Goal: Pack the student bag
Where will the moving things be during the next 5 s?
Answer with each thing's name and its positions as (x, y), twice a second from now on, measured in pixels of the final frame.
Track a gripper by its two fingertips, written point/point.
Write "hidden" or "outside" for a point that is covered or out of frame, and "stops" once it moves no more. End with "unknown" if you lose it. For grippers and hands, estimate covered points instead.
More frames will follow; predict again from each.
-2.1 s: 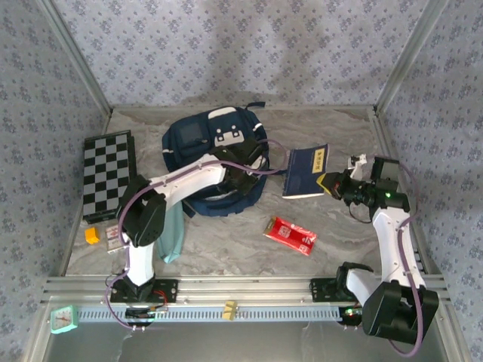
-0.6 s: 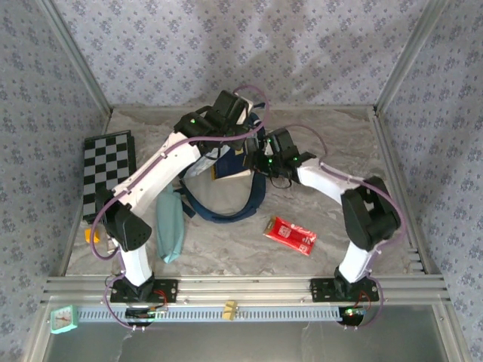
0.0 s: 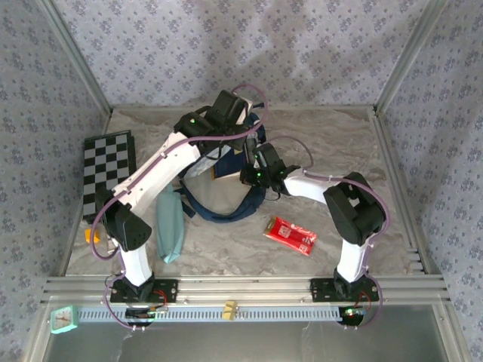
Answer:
navy blue backpack: (223, 164) (221, 165) (221, 164) (224, 162) (242, 152) (257, 151) (262, 151) (262, 151) (264, 150) (267, 147) (264, 145)
robot's left gripper: (237, 132)/(237, 132) (227, 143)/(241, 146) (161, 167)/(174, 159) (172, 173)/(179, 167) (207, 164)/(212, 161) (208, 171)/(217, 164) (210, 168)/(218, 161) (223, 175)/(227, 170) (227, 168)/(228, 167) (235, 166)/(235, 166) (242, 175)/(243, 174)
robot's right gripper: (242, 176)/(244, 176) (278, 174)/(286, 177) (260, 188)/(275, 195) (262, 185)/(265, 188) (296, 163)/(296, 163) (300, 160)/(312, 170) (282, 180)/(296, 189) (279, 182)/(294, 191) (274, 181)/(292, 187) (249, 188)/(265, 191) (264, 181)/(280, 183)

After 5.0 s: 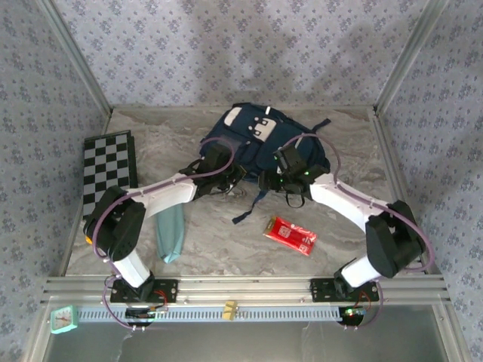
navy blue backpack: (264, 145) (265, 145) (266, 146) (265, 146) (265, 146) (264, 146) (263, 146) (262, 146) (261, 145) (257, 145) (254, 145)
robot's left gripper: (243, 175)/(243, 174) (244, 174)/(244, 173) (244, 174)/(244, 173) (243, 173)/(243, 173) (242, 173)/(243, 172) (240, 172)/(240, 171) (233, 170)/(234, 169) (232, 169)/(232, 168) (225, 166)/(226, 165) (212, 150)/(214, 148) (226, 182)/(236, 169)
robot's right gripper: (264, 181)/(280, 183) (260, 196)/(273, 196) (260, 185)/(270, 186) (261, 185)/(270, 184) (262, 183)/(263, 183) (265, 187)/(265, 187) (277, 192)/(279, 191) (269, 190)/(274, 189) (279, 191)/(280, 191) (269, 194)/(269, 194) (262, 194)/(262, 194)

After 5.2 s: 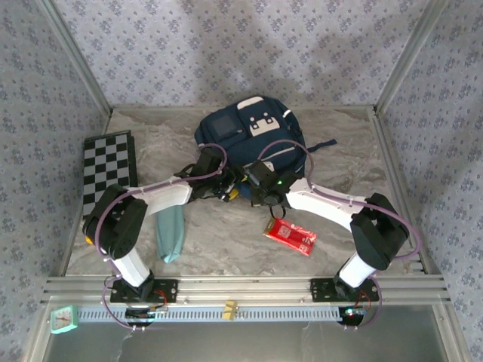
navy blue backpack: (253, 145) (252, 146) (252, 145) (252, 147) (253, 149) (252, 149) (251, 149) (249, 151) (249, 153) (251, 155) (253, 162)
robot's left gripper: (237, 191)/(247, 177) (245, 186)/(245, 185) (221, 173)/(221, 173) (194, 157)/(203, 147) (232, 188)/(241, 175) (239, 189)/(241, 185) (229, 181)/(230, 180) (211, 176)/(212, 176) (204, 175)/(204, 174) (221, 186)/(223, 184) (220, 184)/(231, 176)
robot's right gripper: (261, 194)/(262, 194) (261, 194)/(261, 194) (274, 195)/(275, 195) (253, 195)/(254, 195) (253, 195)/(253, 195) (252, 196)/(252, 196) (263, 194)/(263, 194) (281, 189)/(281, 189) (287, 177)/(287, 177) (299, 173)/(310, 174) (300, 168)/(313, 172)

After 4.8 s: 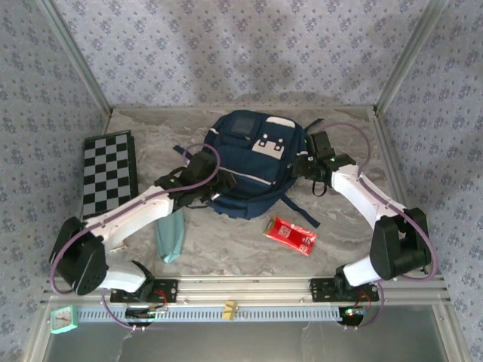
navy blue backpack: (254, 162) (251, 163) (251, 162) (248, 155) (250, 153) (257, 155) (257, 155) (257, 154) (258, 154) (263, 153) (267, 152)
robot's left gripper: (220, 190)/(231, 183) (238, 192)/(246, 187) (233, 206)/(237, 204) (209, 186)/(213, 184) (186, 163)/(194, 159) (251, 178)/(263, 176) (264, 177)/(275, 175) (262, 166)/(267, 165) (265, 165)/(266, 165) (245, 177)/(246, 177) (246, 172)/(248, 172)
robot's right gripper: (300, 168)/(315, 171) (290, 149)/(301, 153) (282, 148)/(295, 154) (285, 153)/(285, 153) (283, 158)/(283, 158) (281, 154)/(281, 154) (283, 156)/(283, 156) (283, 155)/(283, 155) (287, 154)/(287, 154) (294, 155)/(294, 155) (293, 155)/(293, 155)

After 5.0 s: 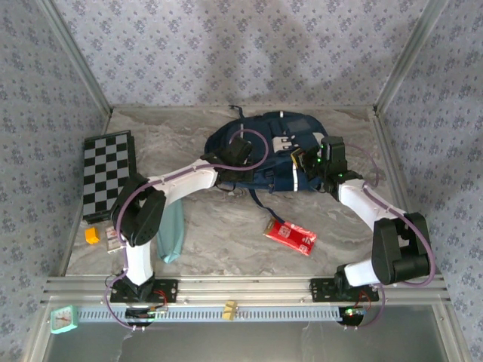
robot's left gripper: (246, 172)/(248, 172) (242, 171)/(242, 171) (251, 182)/(252, 182) (253, 182)/(254, 182) (251, 182)/(251, 182) (254, 189)/(254, 189) (251, 191)/(255, 192) (251, 189)/(252, 189) (262, 189)/(262, 189) (269, 189)/(269, 189) (269, 189)/(269, 189)
robot's right gripper: (293, 155)/(293, 155) (300, 155)/(300, 155) (305, 139)/(309, 148) (274, 170)/(280, 183) (265, 166)/(267, 170) (298, 168)/(299, 168) (297, 167)/(297, 168) (299, 168)/(299, 168) (311, 144)/(313, 147) (289, 169)/(297, 183) (281, 174)/(283, 178)

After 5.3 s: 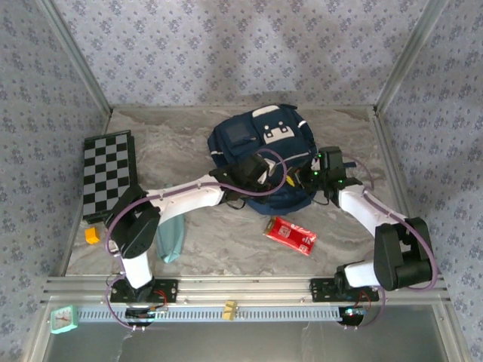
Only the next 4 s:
teal pencil case: (170, 224) (170, 224) (170, 224) (170, 224) (170, 224) (179, 221) (191, 217) (196, 215) (209, 195)
robot's left gripper: (265, 190)/(266, 191) (235, 167)/(235, 167) (216, 164)/(225, 163) (180, 182)/(200, 178) (154, 224)/(180, 212) (189, 221)/(211, 208) (156, 215)/(179, 199) (152, 224)/(175, 208) (151, 215)/(175, 200)
robot's right gripper: (287, 175)/(287, 175) (299, 171)/(299, 171) (285, 169)/(289, 175) (273, 185)/(292, 195) (249, 204)/(274, 207) (243, 204)/(266, 205) (199, 223)/(220, 214) (198, 235)/(210, 228) (208, 220)/(209, 220)

